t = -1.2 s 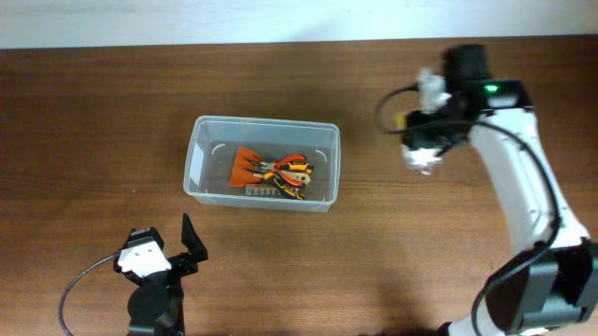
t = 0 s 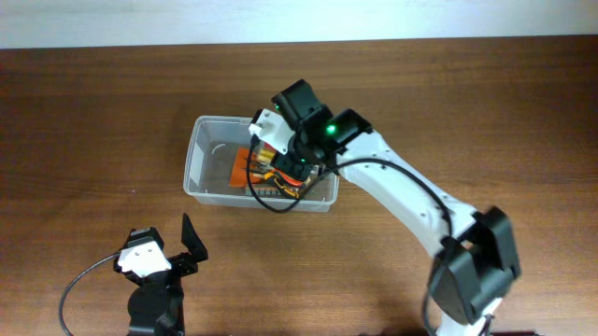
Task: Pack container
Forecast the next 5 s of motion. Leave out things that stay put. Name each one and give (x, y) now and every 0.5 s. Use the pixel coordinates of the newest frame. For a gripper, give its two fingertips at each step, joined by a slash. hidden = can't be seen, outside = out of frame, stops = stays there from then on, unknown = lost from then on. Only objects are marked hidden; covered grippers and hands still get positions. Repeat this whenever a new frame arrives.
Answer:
clear pack of colourful screwdrivers: (281, 166) (282, 171) (307, 172) stops
robot's right gripper: (278, 167)/(288, 146) (275, 173)/(286, 151) (269, 174)/(293, 140) (346, 97)/(395, 77) (366, 91)/(418, 74) (366, 91)/(418, 74) (443, 90)/(521, 74) (564, 214)/outside (453, 212)/(515, 205) (416, 212)/(465, 203) (409, 214)/(455, 208)

